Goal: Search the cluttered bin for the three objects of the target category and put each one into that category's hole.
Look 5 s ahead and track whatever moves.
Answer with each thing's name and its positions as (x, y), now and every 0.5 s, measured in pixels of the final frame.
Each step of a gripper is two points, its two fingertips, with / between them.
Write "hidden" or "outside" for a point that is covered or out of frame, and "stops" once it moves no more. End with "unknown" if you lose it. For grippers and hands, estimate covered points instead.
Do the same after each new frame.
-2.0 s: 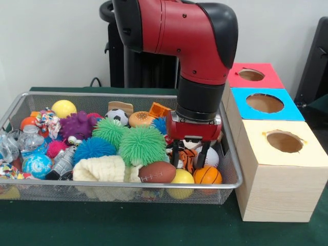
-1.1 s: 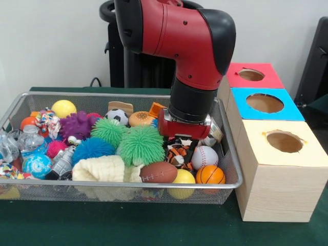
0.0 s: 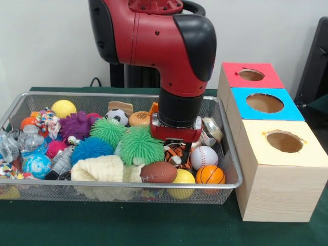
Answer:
orange striped plush tiger: (177, 156) (177, 155) (179, 152) (187, 125) (194, 89) (192, 66) (194, 63) (207, 63) (228, 56) (247, 49) (258, 46)
gripper: (177, 164)/(159, 163) (171, 163)/(167, 163) (172, 157)/(168, 157) (179, 132)/(175, 132) (187, 95)/(182, 94) (179, 70)/(174, 69) (181, 68)/(177, 67) (198, 69)/(194, 69) (220, 61)/(216, 61) (241, 55)/(238, 55) (252, 51)/(249, 51)

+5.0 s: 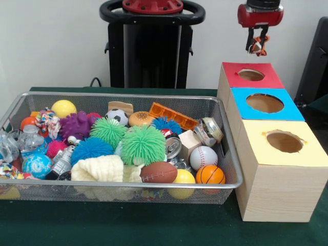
orange striped plush tiger: (259, 46) (261, 47) (259, 53) (259, 57) (259, 57) (257, 57) (254, 56) (248, 53) (245, 52) (249, 51) (268, 58)
gripper: (255, 51)/(252, 52) (256, 52)/(253, 52) (254, 58)/(251, 57) (254, 62)/(251, 62) (254, 62)/(251, 62) (251, 63)/(248, 62) (249, 61)/(245, 61) (241, 58)/(238, 57) (238, 55)/(235, 55) (243, 55)/(239, 54) (261, 64)/(257, 64)

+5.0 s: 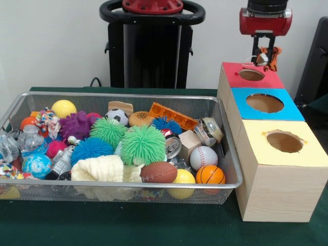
orange striped plush tiger: (268, 58) (278, 66) (280, 72) (265, 76) (250, 75) (238, 63) (235, 57) (242, 59) (252, 62) (260, 65) (261, 66)
gripper: (261, 64)/(257, 64) (271, 72)/(267, 72) (272, 78)/(268, 77) (257, 81)/(253, 81) (241, 79)/(237, 78) (230, 66)/(226, 65) (226, 60)/(223, 60) (236, 63)/(232, 63) (246, 67)/(243, 67) (254, 71)/(250, 71) (255, 72)/(251, 72)

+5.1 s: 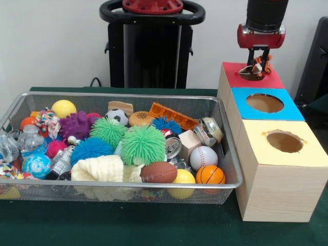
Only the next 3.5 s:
orange striped plush tiger: (261, 66) (259, 67) (251, 70) stops
gripper: (254, 72)/(251, 72) (252, 72)/(249, 72) (244, 76)/(240, 76) (243, 76)/(240, 76) (244, 77)/(240, 76) (244, 77)/(241, 77) (244, 77)/(241, 77) (255, 76)/(240, 77)

